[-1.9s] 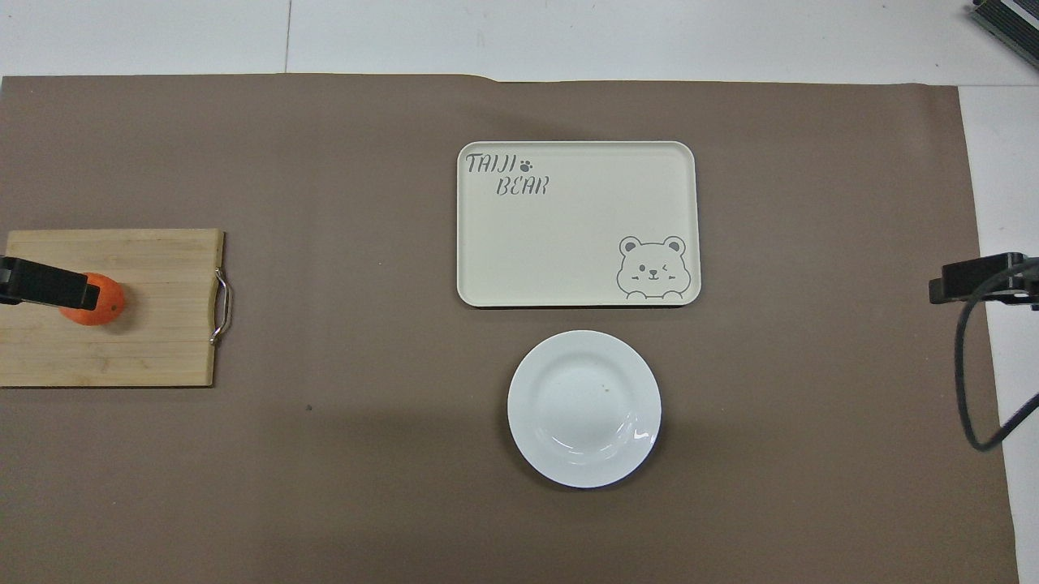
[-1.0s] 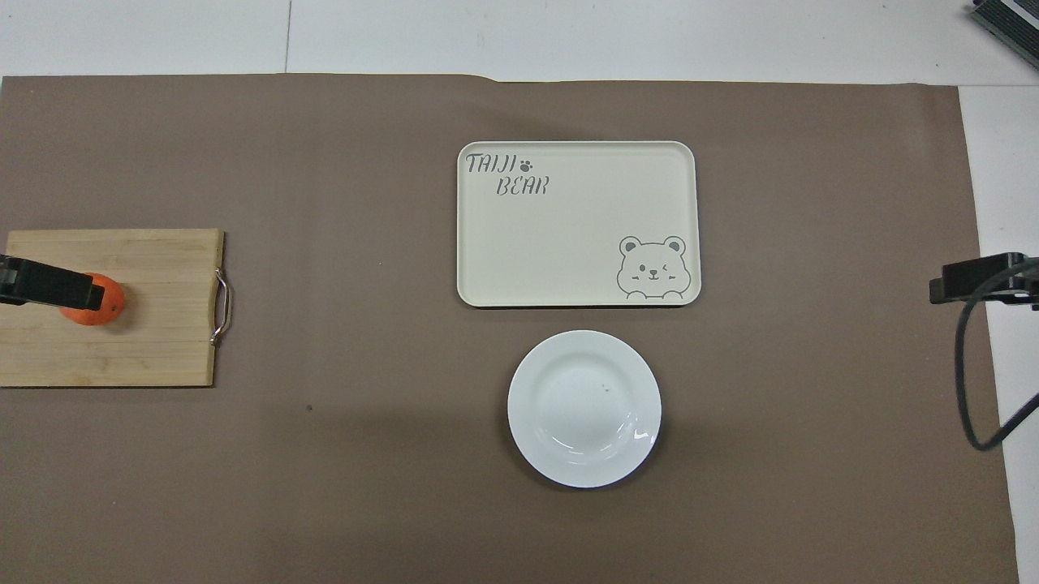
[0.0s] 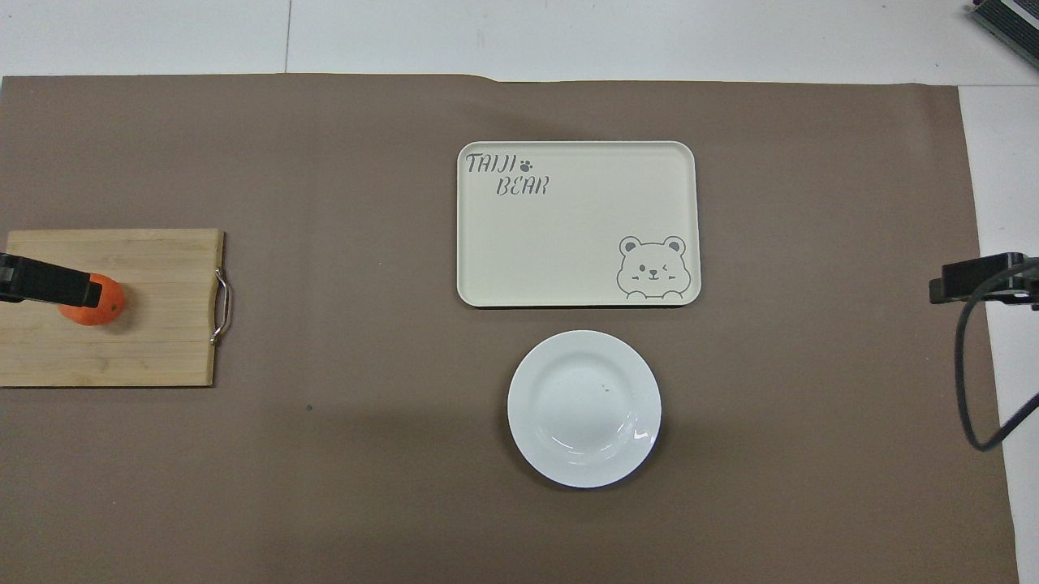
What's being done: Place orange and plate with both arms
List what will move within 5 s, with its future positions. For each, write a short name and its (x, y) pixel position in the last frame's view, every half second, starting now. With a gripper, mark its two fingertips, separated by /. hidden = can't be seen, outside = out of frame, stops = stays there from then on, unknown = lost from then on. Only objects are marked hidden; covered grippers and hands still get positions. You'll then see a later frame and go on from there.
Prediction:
orange: (91, 298) (91, 298) (91, 298) (91, 298) (91, 298) (91, 298) (91, 298) (90, 298) (93, 285) (154, 262) (354, 289)
robot's left gripper: (86, 293)/outside (84, 291)/outside (73, 290)/outside (53, 290)/outside (31, 285)/outside (55, 286)/outside (98, 290)/(39, 275) (109, 303)/(55, 289) (106, 292)/(61, 279) (198, 259)/(150, 242) (389, 292)/(340, 278)

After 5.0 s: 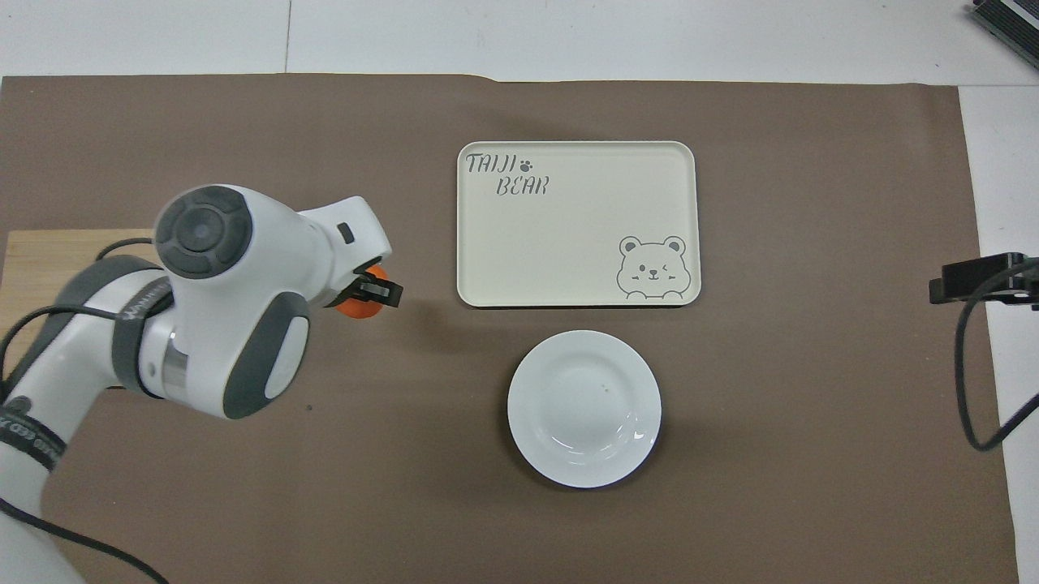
orange: (359, 290) hidden hidden hidden hidden (578, 423) stops
robot's left gripper: (392, 293)/(343, 280) (544, 368)/(496, 354) (601, 410)/(556, 393) (611, 418)/(554, 397) (564, 369)/(501, 354) (411, 294)/(345, 284) (260, 278)/(179, 264) (157, 264)/(68, 250) (155, 266)/(67, 252) (155, 277)/(67, 263) (152, 285)/(63, 271)
robot's right gripper: (1034, 299)/(939, 292) (1034, 299)/(939, 292) (1034, 299)/(939, 292) (1034, 299)/(939, 292) (1037, 300)/(944, 292) (976, 304)/(893, 299) (877, 316)/(814, 312) (799, 342)/(754, 340) (747, 376)/(711, 376) (705, 393)/(672, 392) (672, 400)/(642, 396)

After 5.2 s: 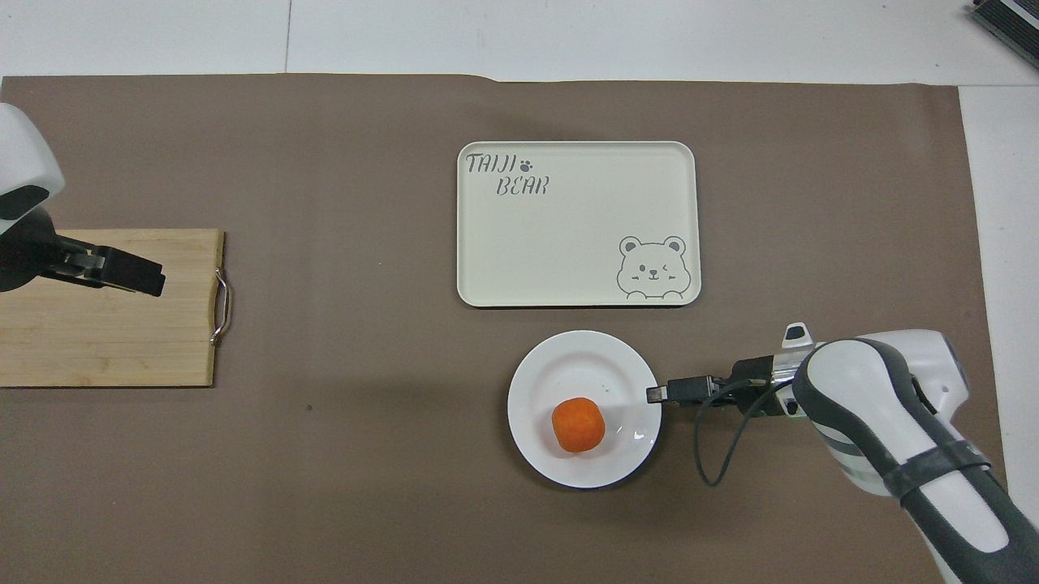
orange: (578, 423) (578, 423) (574, 423) (555, 386) (554, 376) (560, 331) (555, 298) (562, 251) (569, 242) (573, 228) (554, 231)
white round plate: (584, 407) (584, 407) (581, 408) (577, 406) (575, 404) (578, 355) (577, 312) (581, 229) (579, 212) (572, 199) (568, 206)
robot's right gripper: (666, 402)/(637, 398) (651, 412)/(621, 407) (636, 411)/(626, 409) (632, 409)/(630, 409) (629, 394)/(627, 394) (637, 356)/(635, 355) (633, 293)/(631, 292) (640, 235)/(638, 234) (628, 212)/(626, 211) (622, 219)/(620, 218) (622, 228)/(620, 227)

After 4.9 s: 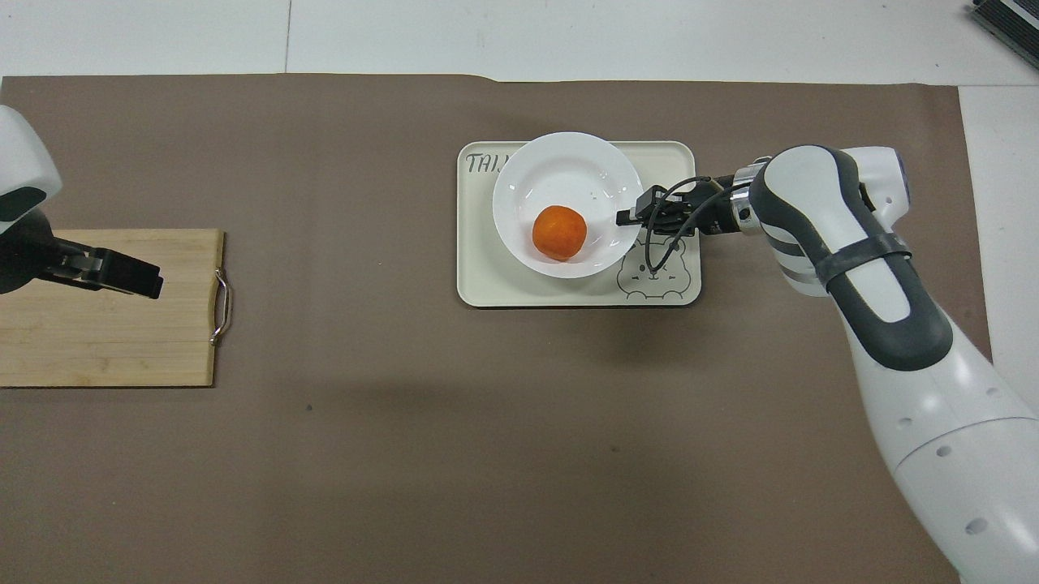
orange: (558, 232) (544, 229) (551, 213) (564, 222) (570, 241) (577, 248) stops
robot's right gripper: (622, 224)/(620, 223) (627, 232)/(625, 231) (647, 239)/(626, 228) (686, 229)/(647, 215) (756, 207)/(699, 205) (865, 213)/(797, 213) (948, 261)/(869, 258) (978, 286)/(896, 281) (1000, 297)/(914, 293) (1031, 305)/(942, 299) (1037, 301)/(945, 295)

